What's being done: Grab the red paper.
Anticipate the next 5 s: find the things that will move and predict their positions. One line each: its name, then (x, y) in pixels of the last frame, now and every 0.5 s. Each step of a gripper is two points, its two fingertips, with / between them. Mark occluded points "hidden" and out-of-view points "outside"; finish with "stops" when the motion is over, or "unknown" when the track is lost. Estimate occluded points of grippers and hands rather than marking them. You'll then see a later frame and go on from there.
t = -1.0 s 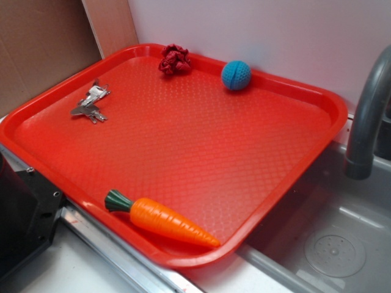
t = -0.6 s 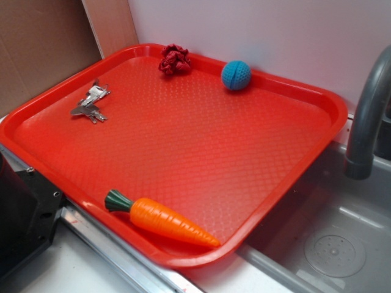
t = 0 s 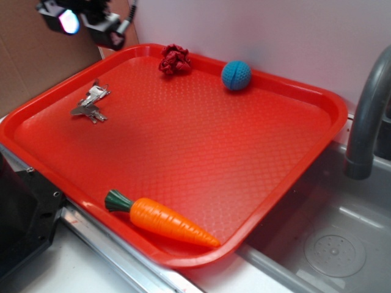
robot's right gripper: (80, 36)/(116, 46) (95, 42)/(132, 54) (113, 51)/(148, 62) (142, 57)/(174, 67) (157, 61)/(188, 71) (172, 65)/(195, 72) (141, 58)/(157, 62) (96, 31)/(107, 33) (119, 31)/(146, 39) (142, 49)/(174, 63) (159, 49)/(189, 62)

